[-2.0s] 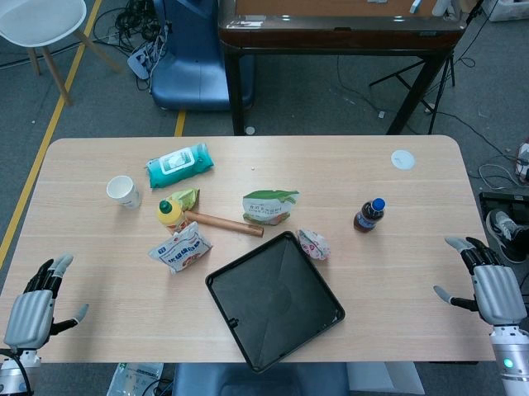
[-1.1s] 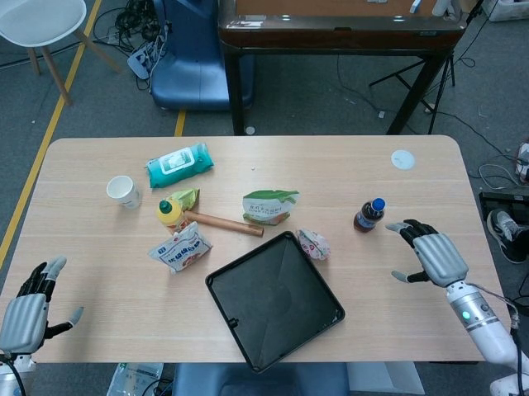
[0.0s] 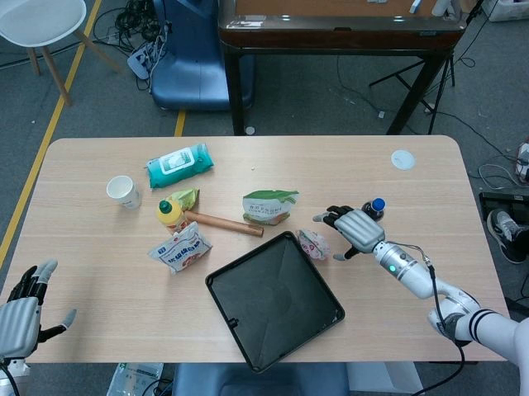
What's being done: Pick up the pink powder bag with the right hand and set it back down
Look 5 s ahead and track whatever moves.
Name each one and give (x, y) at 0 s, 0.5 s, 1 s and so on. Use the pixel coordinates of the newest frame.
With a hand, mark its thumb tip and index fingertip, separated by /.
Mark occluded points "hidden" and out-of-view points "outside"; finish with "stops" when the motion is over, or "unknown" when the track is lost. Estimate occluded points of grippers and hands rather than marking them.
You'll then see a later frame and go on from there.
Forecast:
pink powder bag: (313, 244) (313, 244) (313, 244) (313, 246) (319, 243) (327, 233) (315, 232) (304, 228) (295, 226) (289, 227) (291, 230)
right robot hand: (334, 257)/(313, 219) (326, 257)/(302, 221) (321, 255)/(297, 224) (319, 255)/(298, 229) (325, 250)/(305, 229) (332, 239)/(312, 219) (321, 223)/(303, 210) (308, 215)/(291, 210) (296, 215)/(279, 214) (289, 218)/(273, 218) (291, 221)/(274, 220)

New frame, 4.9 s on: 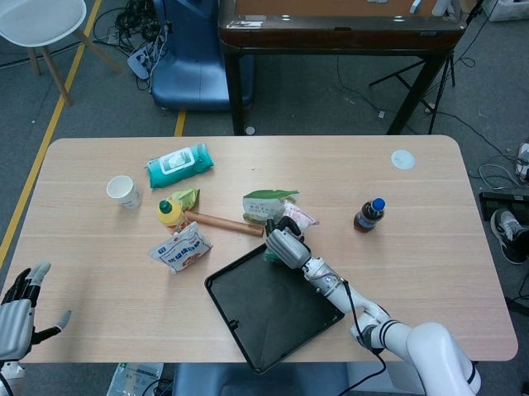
pink powder bag: (290, 229) (297, 232) (306, 236) (301, 230) (299, 235) (296, 232) (304, 235) (329, 240) (332, 254) (325, 258) (323, 258)
left robot hand: (69, 311)/(49, 263) (70, 312)/(50, 263) (70, 312)/(50, 264) (69, 312)/(48, 264) (69, 313)/(47, 265) (69, 313)/(46, 264) (71, 312)/(51, 263) (76, 311)/(56, 262) (77, 312)/(57, 262) stops
right robot hand: (289, 221)/(273, 220) (296, 223)/(279, 221) (302, 226)/(288, 220) (298, 220)/(284, 215) (295, 225)/(282, 219) (295, 221)/(280, 219) (311, 222)/(298, 213) (336, 242)/(322, 219) (338, 258)/(321, 235) (333, 264)/(315, 238) (331, 269)/(307, 239)

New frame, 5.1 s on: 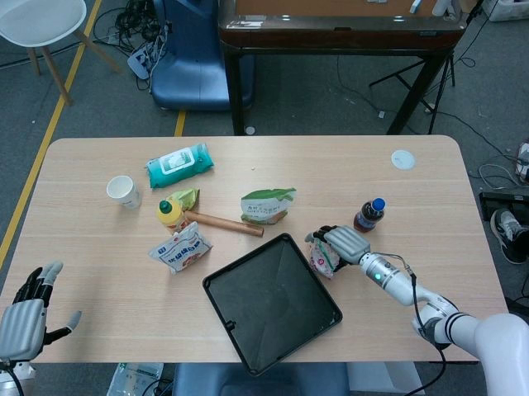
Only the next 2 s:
right robot hand: (331, 271)/(306, 239) (334, 271)/(310, 235) (336, 275)/(310, 238) (340, 273)/(316, 234) (338, 277)/(313, 233)

